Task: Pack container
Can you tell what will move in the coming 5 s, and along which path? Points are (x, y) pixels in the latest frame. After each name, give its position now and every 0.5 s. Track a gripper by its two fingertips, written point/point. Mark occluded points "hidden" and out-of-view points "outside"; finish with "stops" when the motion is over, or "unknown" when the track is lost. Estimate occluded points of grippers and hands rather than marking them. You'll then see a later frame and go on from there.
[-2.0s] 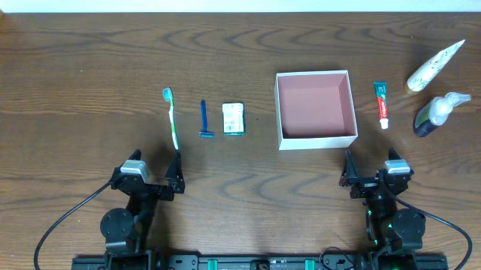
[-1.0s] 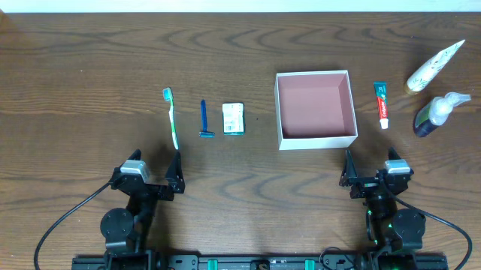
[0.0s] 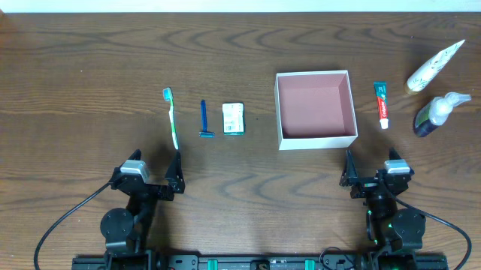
robot's right gripper: (347, 151)/(388, 149) (353, 145)/(399, 137) (364, 102)/(417, 91) (346, 75)/(388, 68) (383, 76)/(425, 81) (377, 63)/(417, 68) (410, 36)/(449, 50) (448, 30)/(477, 59) (430, 33)/(466, 56) (432, 37)/(460, 66) (431, 34)/(455, 62)

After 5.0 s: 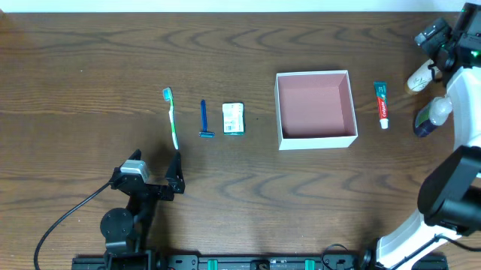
white lotion tube with gold cap: (432, 69) (431, 68) (428, 63) (424, 27) (370, 29) (321, 62) (304, 75) (294, 79) (290, 80) stops
robot's right gripper: (430, 35)/(454, 62) (430, 47)/(444, 65) (441, 56)/(442, 56) (450, 3)/(451, 4) (372, 17)/(373, 18) (319, 54)/(320, 54) (306, 59)/(307, 59) (293, 66)/(294, 66) (292, 67)/(293, 67) (290, 63)/(293, 63) (286, 62)/(298, 62)

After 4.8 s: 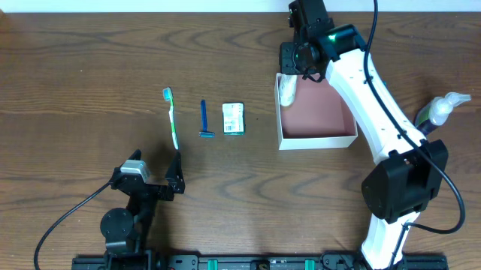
pump bottle with dark blue liquid: (437, 113) (437, 113) (437, 113) (437, 113) (437, 113) (437, 113) (437, 113) (436, 113) (431, 108) (407, 83) (389, 64)
robot's right gripper: (287, 63)/(296, 63) (292, 50)/(309, 50) (439, 24)/(477, 48) (463, 61)/outside (457, 69)/(475, 105) (450, 83)/(463, 114) (445, 89)/(456, 118) (447, 94)/(454, 111) (452, 101)/(455, 108) (465, 60)/(469, 67) (387, 31)/(394, 35)

